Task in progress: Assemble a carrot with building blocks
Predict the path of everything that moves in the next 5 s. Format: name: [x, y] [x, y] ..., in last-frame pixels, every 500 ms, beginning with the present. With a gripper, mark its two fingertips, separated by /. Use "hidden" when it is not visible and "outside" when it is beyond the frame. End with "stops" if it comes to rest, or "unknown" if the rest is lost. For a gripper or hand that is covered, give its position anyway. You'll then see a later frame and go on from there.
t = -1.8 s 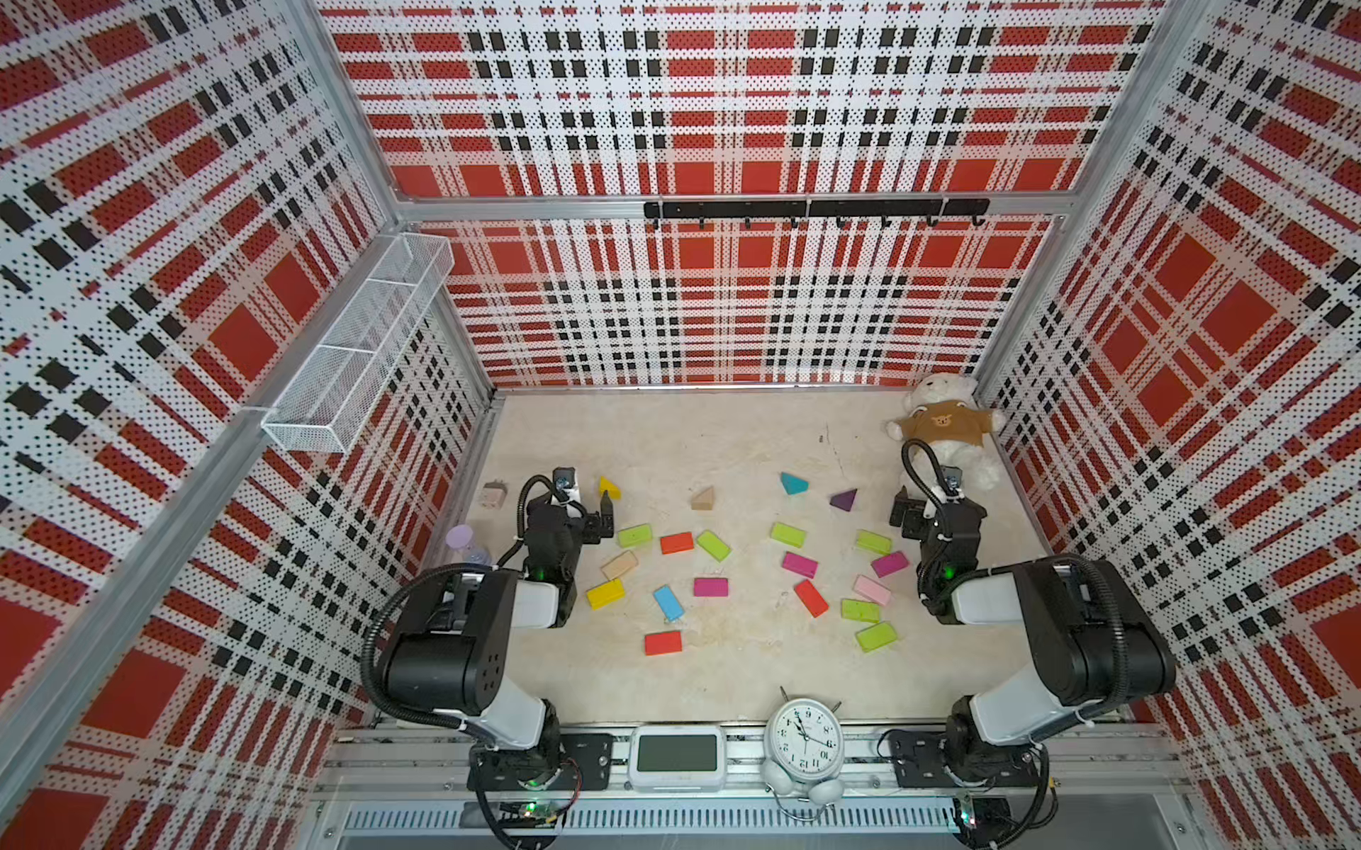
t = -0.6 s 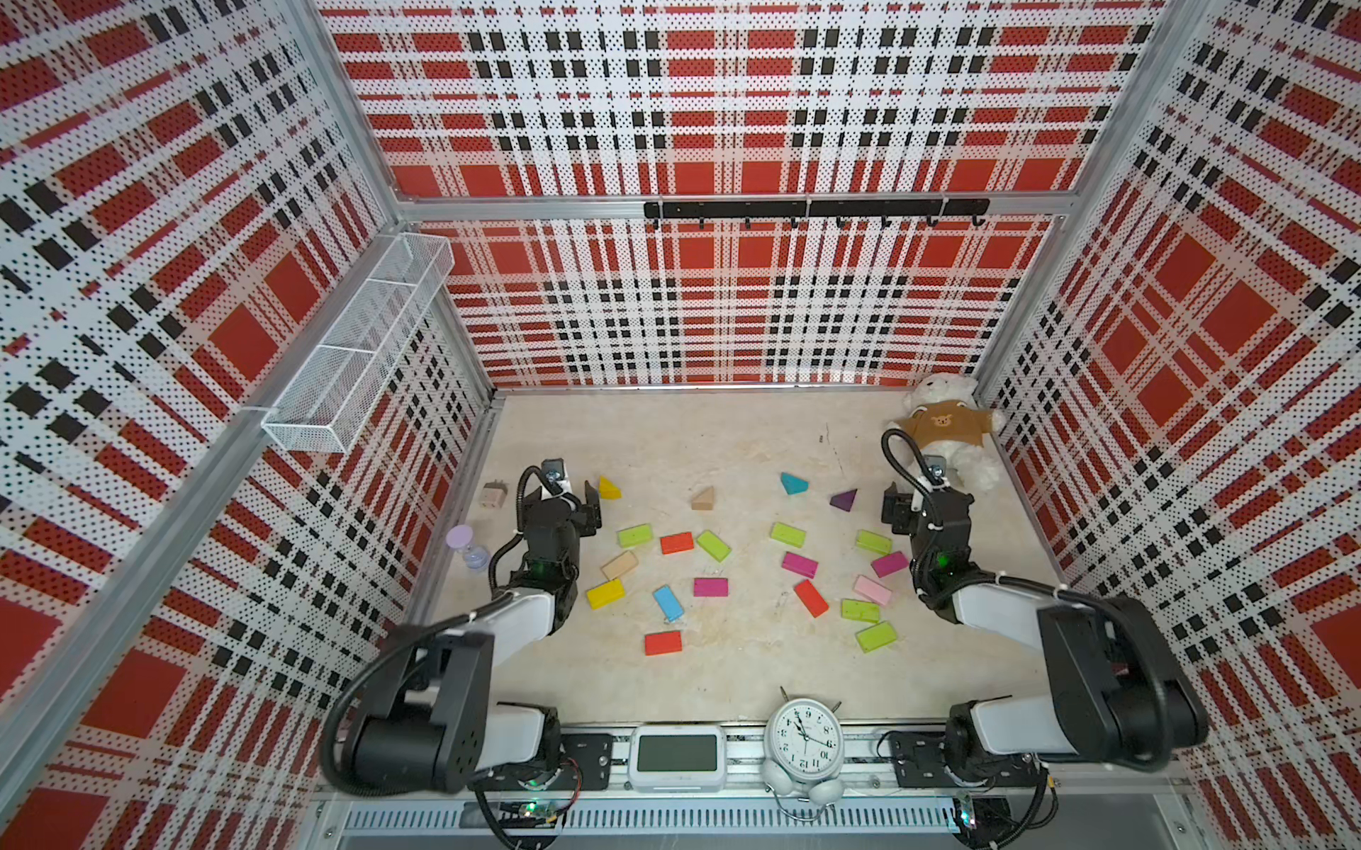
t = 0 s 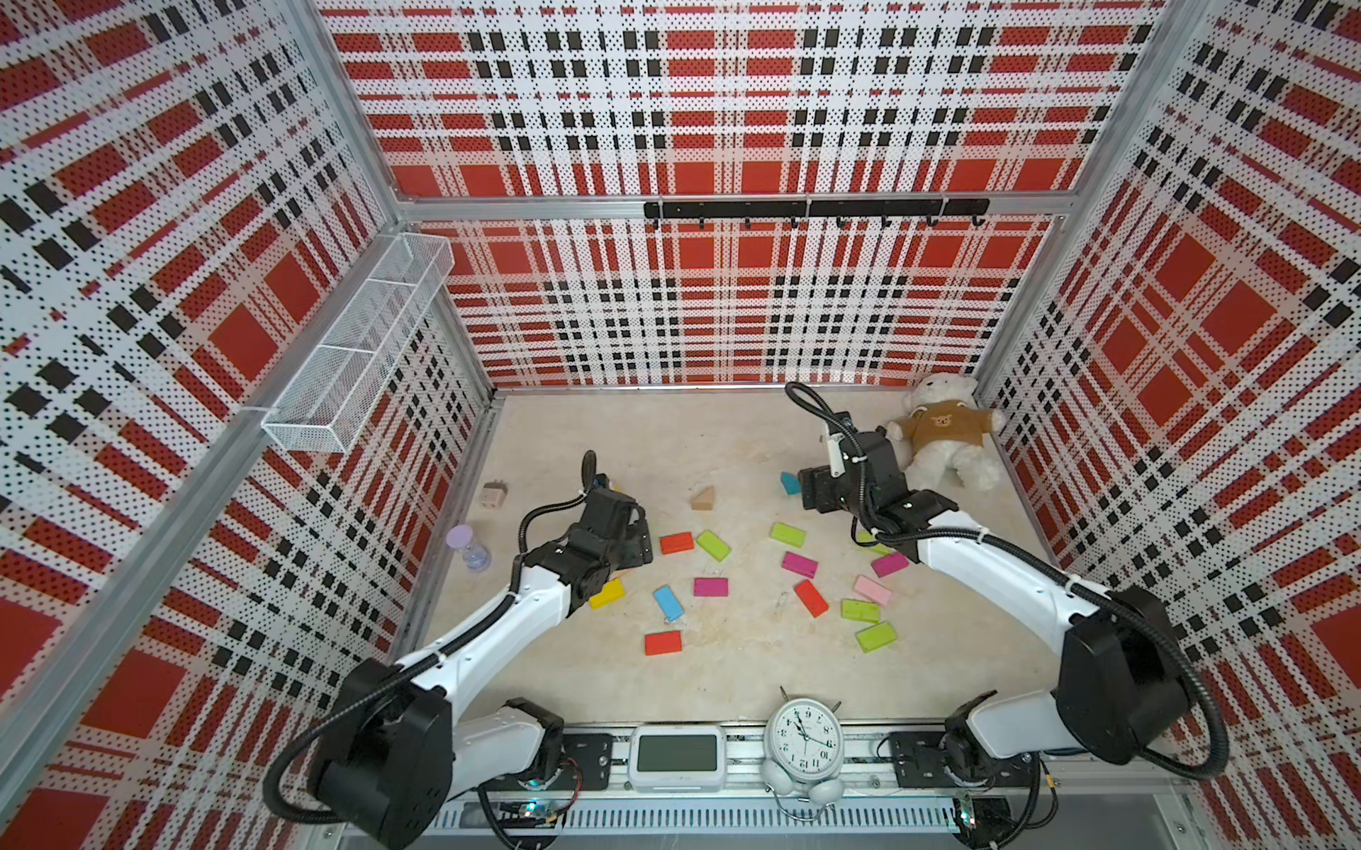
robot's left gripper: [596, 540]/[641, 532] [612, 540]/[651, 537] [617, 532]/[657, 528] [620, 536]/[655, 534] [610, 530]/[642, 528] [606, 526]/[651, 525] [561, 527]/[608, 507] [521, 565]/[564, 530] [531, 569]/[572, 534] stops
robot's right gripper: [802, 473]/[846, 464] [757, 507]/[793, 498] [751, 501]/[787, 494] [750, 501]/[785, 493] [747, 504]/[781, 497] [736, 501]/[770, 493] [679, 534]/[714, 518] [656, 543]/[690, 529] stops

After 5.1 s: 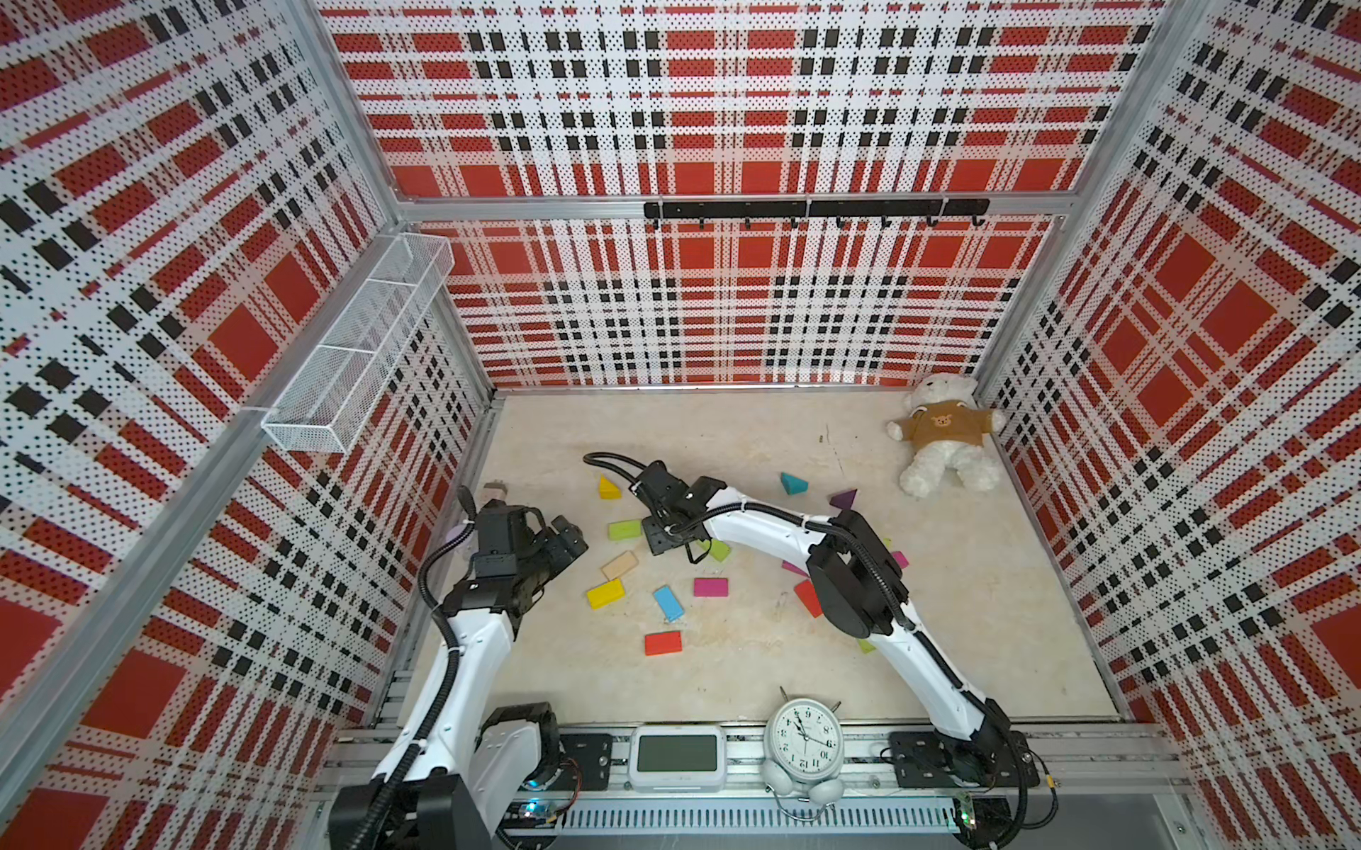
robot's left gripper: [538, 565]/[577, 531] [547, 569]/[584, 536] [560, 571]/[598, 541] [573, 563]/[599, 546] [582, 541]/[604, 530] [579, 535]/[601, 524] [582, 536]/[603, 526] [589, 537]/[608, 528] [597, 544]/[614, 536] [603, 534]/[620, 526] [611, 532]/[628, 525]
robot's right gripper: [655, 539]/[682, 529] [646, 526]/[675, 517] [641, 525]/[674, 517] [659, 507]/[691, 500] [663, 525]/[676, 519] [649, 550]/[660, 544] [645, 547]/[657, 542] [652, 546]/[666, 540] [669, 505]/[678, 502] [666, 516]/[683, 512] [664, 520]/[682, 516]

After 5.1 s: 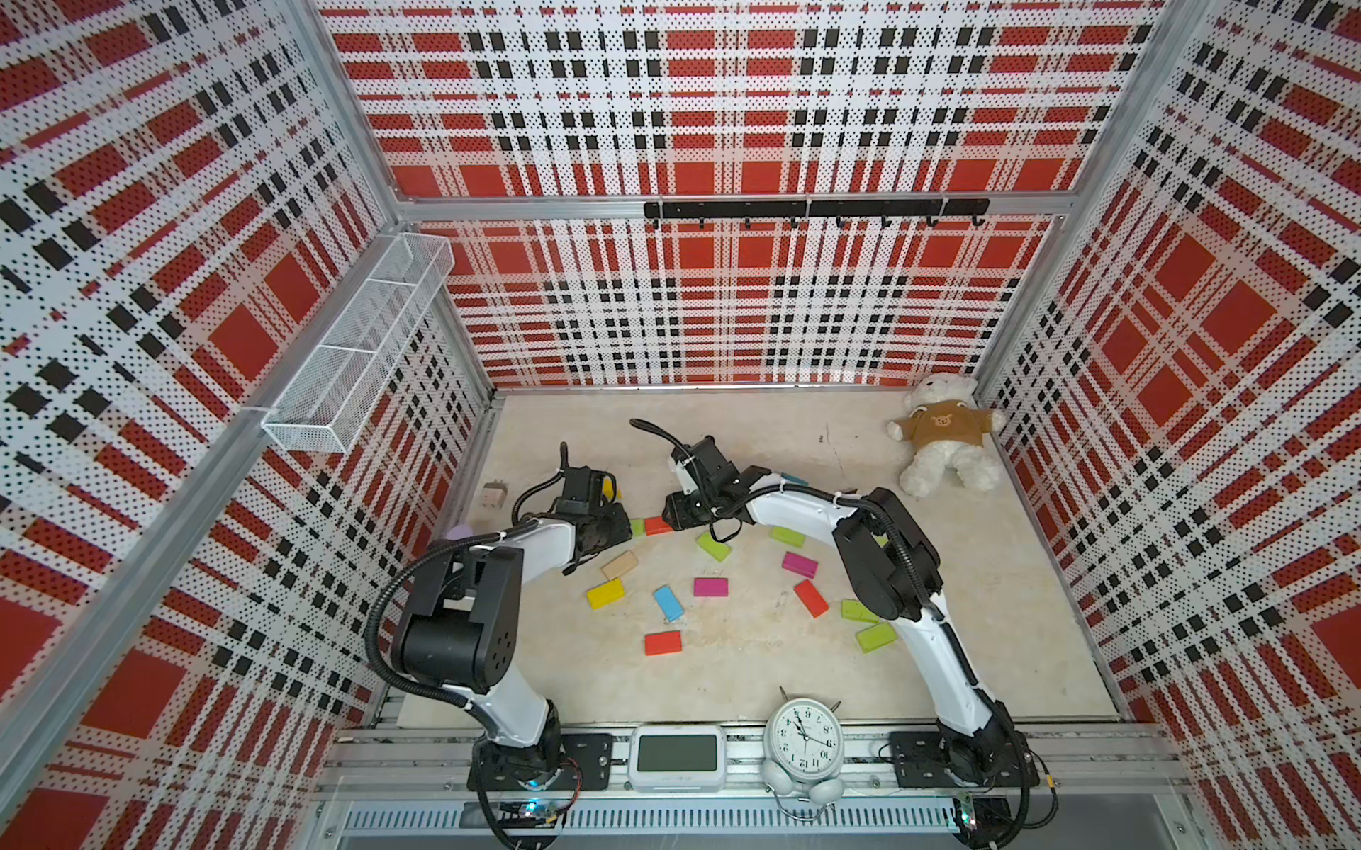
robot's left gripper: [611, 532]/[629, 525] [615, 530]/[633, 523] [616, 530]/[634, 523] [614, 529]/[634, 522] [612, 528]/[634, 520] [609, 528]/[639, 518] [605, 523]/[637, 512] [589, 472]/[622, 459] [601, 472]/[632, 464] [595, 481]/[625, 474] [600, 492]/[623, 486]
robot's right gripper: [662, 518]/[680, 514] [659, 522]/[676, 518] [658, 523]/[674, 520] [656, 524]/[673, 522] [654, 529]/[671, 526] [651, 530]/[671, 527] [654, 524]/[676, 522] [666, 490]/[689, 488] [681, 484]/[704, 483] stops

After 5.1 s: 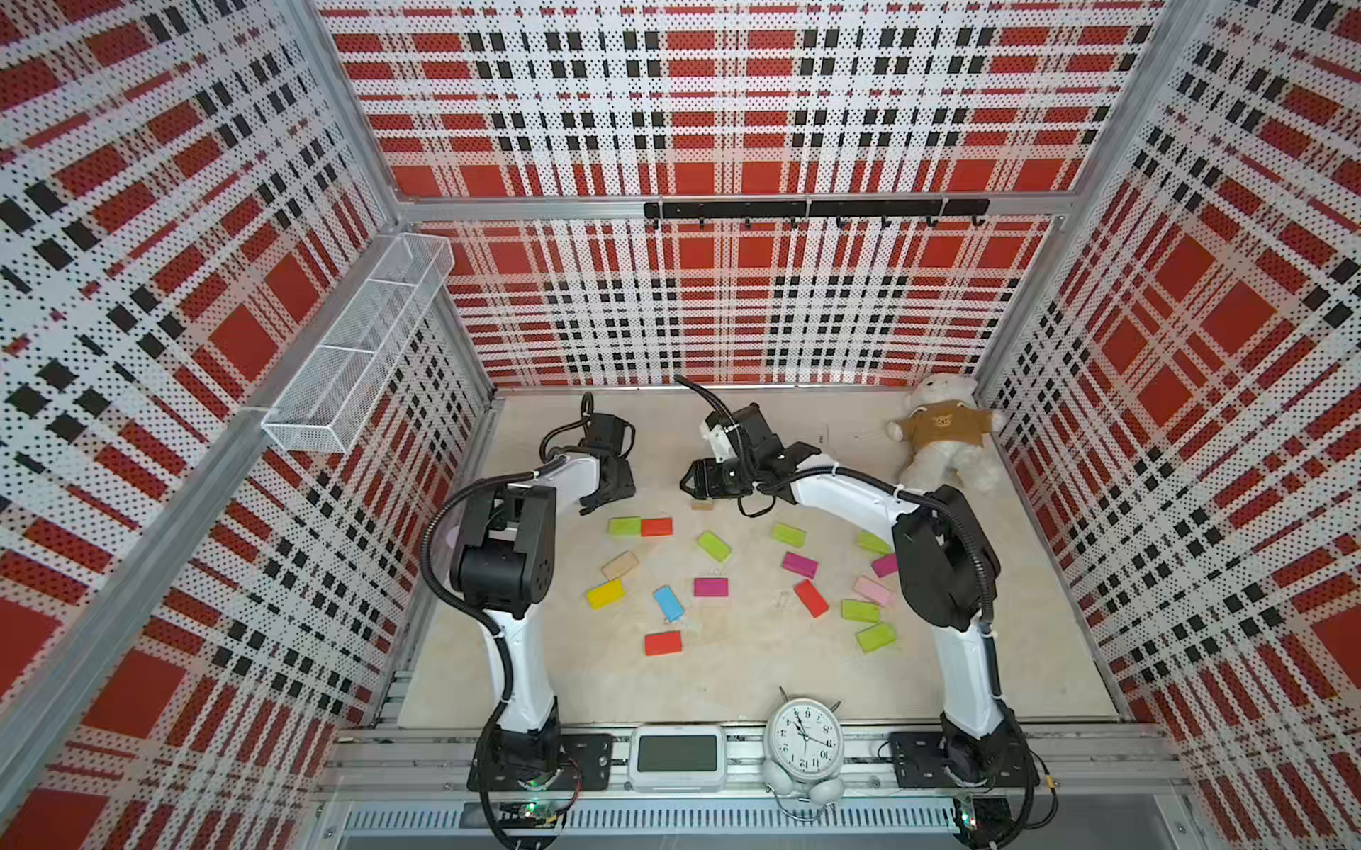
robot's right gripper: [681, 485]/[702, 484] [681, 489]/[702, 489] [681, 493]/[702, 493] [680, 494]/[700, 495] [676, 489]/[695, 490] [641, 469]/[648, 469] [627, 476]/[633, 477] [620, 487]/[627, 488] [618, 492]/[625, 493] [613, 496]/[620, 497] [609, 499]/[617, 500]

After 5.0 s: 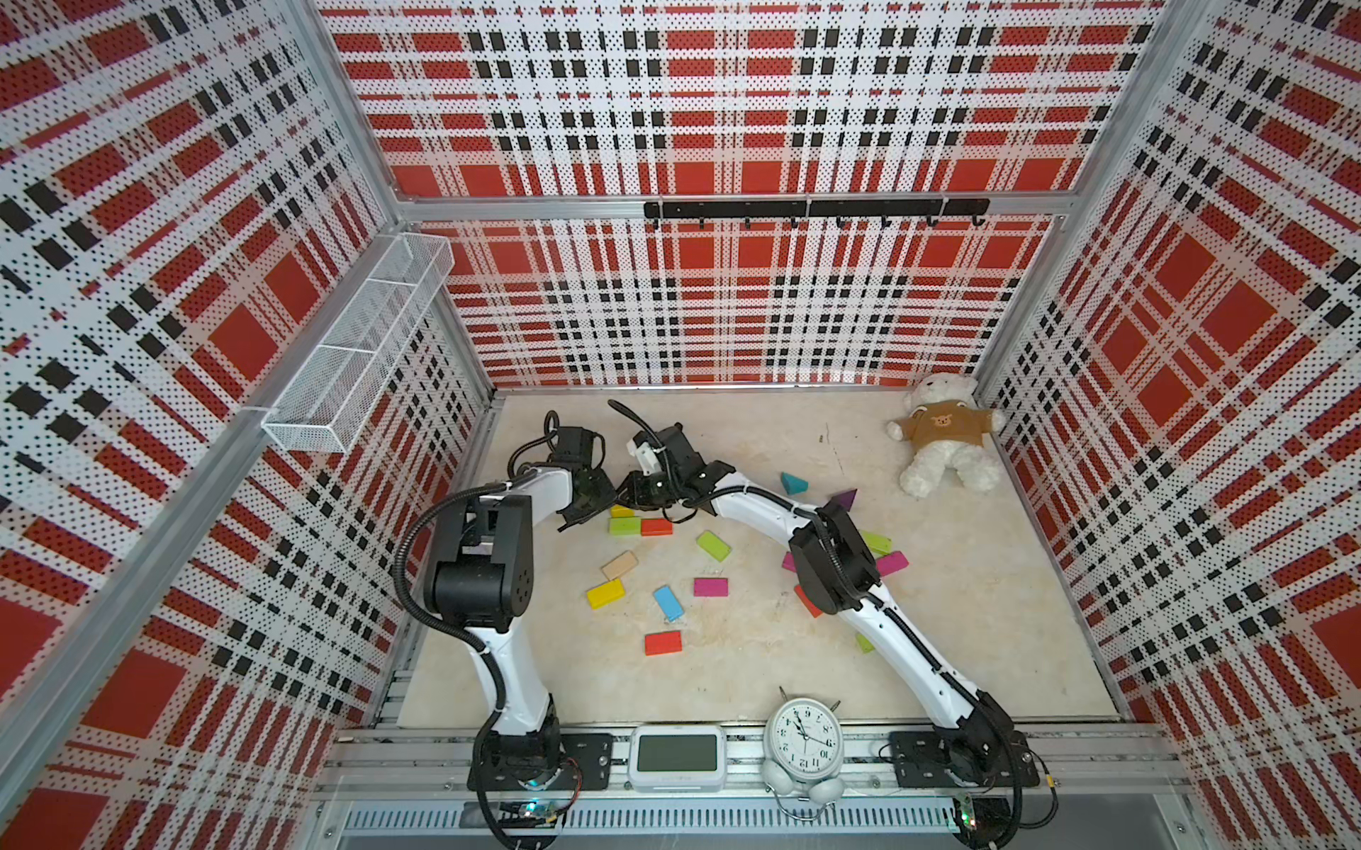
robot's right gripper: [609, 499]/[617, 500] [609, 499]/[617, 500] [619, 494]/[632, 496] [636, 493]/[643, 494] [620, 488]/[626, 488] [621, 493]/[625, 493] [621, 496]/[626, 496] [620, 499]/[625, 499] stops

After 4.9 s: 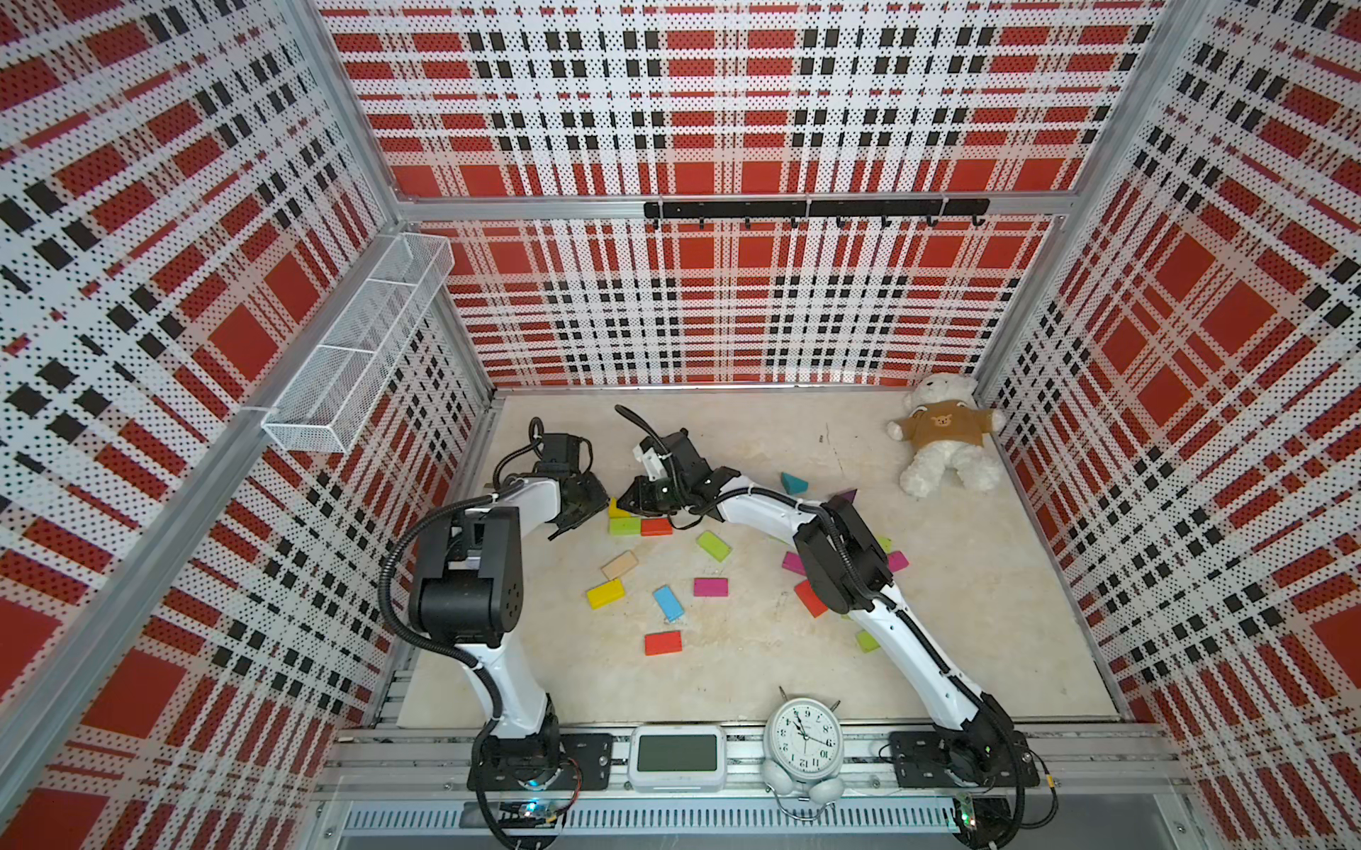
robot's right gripper: [616, 506]/[621, 506] [614, 507]/[620, 507] [613, 508]/[621, 509] [634, 493]/[650, 495] [670, 466]/[698, 466] [689, 502]/[716, 501] [688, 498]/[709, 498] [680, 498]/[697, 498] [672, 495]/[688, 495] [664, 493]/[683, 494] [676, 484]/[688, 484]

